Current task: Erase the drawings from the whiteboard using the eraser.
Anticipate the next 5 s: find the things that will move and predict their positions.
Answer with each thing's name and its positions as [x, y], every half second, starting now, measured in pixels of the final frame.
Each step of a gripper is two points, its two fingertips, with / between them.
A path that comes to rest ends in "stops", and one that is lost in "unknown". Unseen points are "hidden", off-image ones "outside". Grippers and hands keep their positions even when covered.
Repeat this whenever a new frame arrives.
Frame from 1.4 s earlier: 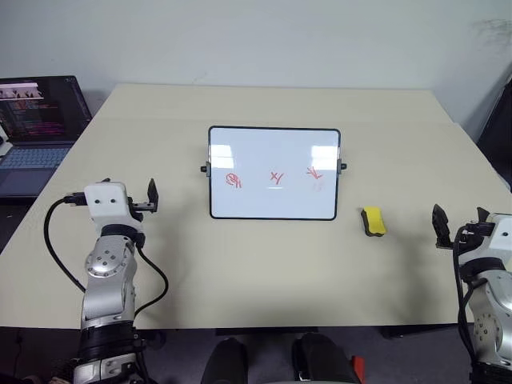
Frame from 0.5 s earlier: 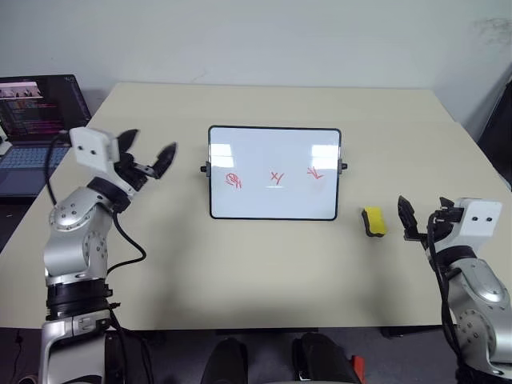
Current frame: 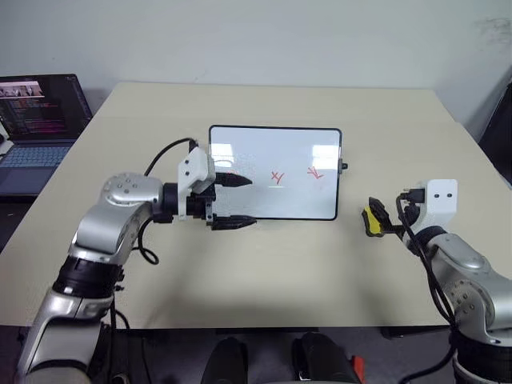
yellow and black eraser: [373, 222] [373, 222] [373, 222] [367, 218] [336, 208] [287, 195] [234, 178] [232, 187] [235, 183] [238, 186] [244, 175]
left gripper: [252, 182]/[257, 220] [260, 184]/[263, 223] [267, 187]/[270, 226] [265, 189]/[268, 226] [230, 192]/[243, 222] [196, 198]/[218, 221] [185, 205]/[209, 226] [190, 202]/[213, 224] [196, 201]/[218, 224] stops
right gripper: [370, 198]/[406, 200] [366, 203]/[398, 204] [363, 209]/[389, 209] [356, 211]/[374, 208] [322, 204]/[339, 198] [271, 196]/[287, 185] [224, 184]/[234, 170] [223, 192]/[232, 179] [226, 188]/[236, 175] [228, 191]/[238, 177] [235, 180]/[245, 166]

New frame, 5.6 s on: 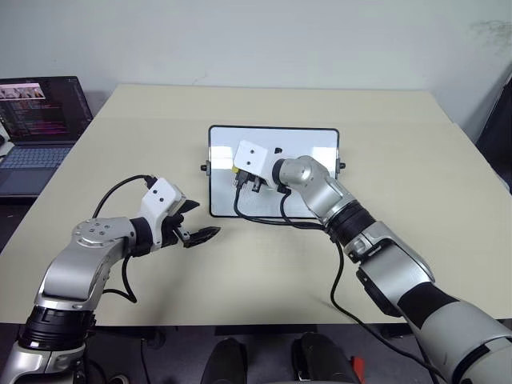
yellow and black eraser: [246, 173] [246, 189] [243, 186] [240, 183] [236, 171] [243, 176] [263, 167] [273, 182] [267, 176] [271, 183] [276, 176]
left gripper: [200, 204]/[221, 228] [201, 205]/[222, 229] [202, 206]/[222, 230] [203, 207]/[223, 231] [203, 208]/[223, 232] [207, 205]/[227, 230] [214, 198]/[234, 224] [217, 193]/[236, 218] [218, 195]/[237, 221] [220, 196]/[238, 222] [222, 198]/[240, 225]
right gripper: [237, 177]/[247, 164] [237, 193]/[246, 180] [234, 190]/[243, 177] [231, 187]/[240, 175] [227, 174]/[237, 162] [230, 179]/[242, 167] [246, 168]/[263, 156] [259, 184]/[274, 173] [256, 178]/[269, 166] [259, 185]/[273, 174] [263, 177]/[278, 166]

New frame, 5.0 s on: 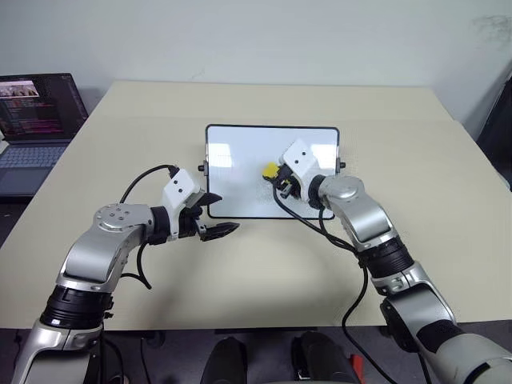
yellow and black eraser: [276, 176] [275, 188] [283, 174] [302, 198] [299, 211] [289, 179] [278, 198] [291, 168] [286, 172] [283, 184] [295, 173]
left gripper: [222, 198]/[240, 225] [224, 198]/[241, 225] [225, 198]/[242, 225] [223, 189]/[242, 214] [220, 183]/[241, 206] [216, 190]/[235, 214] [218, 192]/[238, 216] [221, 193]/[239, 218] stops
right gripper: [263, 177]/[278, 166] [262, 189]/[276, 178] [270, 174]/[285, 164] [286, 198]/[303, 189] [282, 210]/[301, 202] [277, 178]/[291, 170] [267, 198]/[281, 188] [279, 168]/[293, 158] [275, 173]/[289, 162] [271, 185]/[285, 175] [283, 172]/[297, 164]

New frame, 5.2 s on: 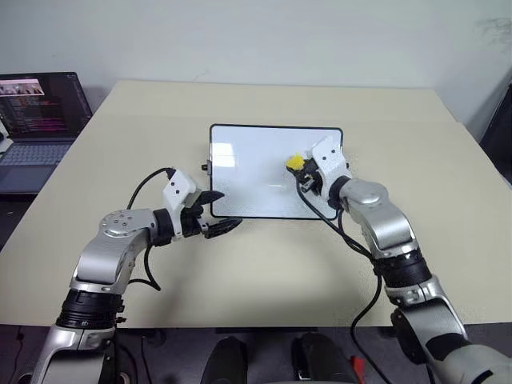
yellow and black eraser: [300, 168] [322, 203] [333, 201] [330, 171] [320, 167] [316, 168] [312, 169] [309, 185] [318, 183] [322, 170] [320, 166]
left gripper: [225, 194]/[243, 219] [232, 189]/[251, 215] [238, 189]/[256, 215] [242, 190]/[259, 217] [244, 188]/[260, 216] [245, 191]/[261, 219] [246, 192]/[262, 220] [247, 193]/[262, 221] [248, 194]/[263, 222] [248, 195]/[263, 223] [244, 196]/[259, 223]
right gripper: [287, 167]/[302, 159] [306, 197]/[324, 194] [317, 195]/[336, 192] [315, 168]/[334, 164] [307, 164]/[324, 159] [305, 167]/[320, 159] [301, 169]/[316, 160] [298, 185]/[313, 175] [307, 183]/[321, 174] [311, 170]/[325, 161] [308, 166]/[323, 157]

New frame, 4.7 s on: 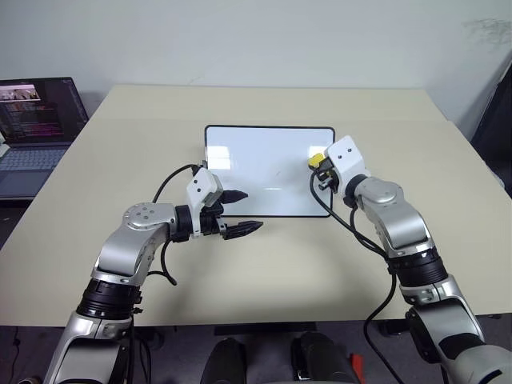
yellow and black eraser: [321, 166] [319, 165] [305, 173] [282, 189] [291, 168] [322, 168] [326, 191] [330, 172] [328, 164] [321, 185] [327, 197]
left gripper: [248, 195]/[263, 223] [241, 196]/[257, 223] [231, 196]/[247, 222] [226, 197]/[242, 222] [226, 198]/[242, 222] [235, 198]/[249, 225] [246, 197]/[259, 226] [247, 198]/[259, 227] [248, 198]/[261, 227] [251, 190]/[265, 219] [266, 182]/[279, 211]
right gripper: [310, 166]/[324, 158] [308, 165]/[322, 156] [294, 174]/[307, 164] [273, 194]/[284, 181] [282, 173]/[293, 160] [312, 169]/[325, 159] [316, 193]/[329, 182] [320, 173]/[333, 163] [317, 166]/[331, 155] [310, 186]/[324, 176] [315, 195]/[331, 188]

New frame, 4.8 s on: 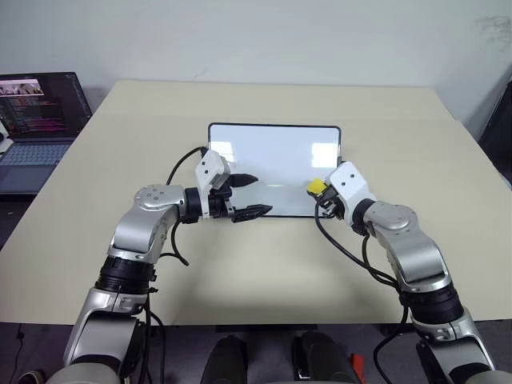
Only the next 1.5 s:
yellow and black eraser: [320, 193] [338, 204] [357, 214] [368, 221]
left gripper: [258, 179]/[273, 207] [278, 186]/[288, 217] [297, 193]/[304, 228] [302, 202]/[306, 237]
right gripper: [307, 192]/[323, 184] [326, 200]/[343, 194] [345, 207]/[363, 204] [353, 212]/[381, 210]

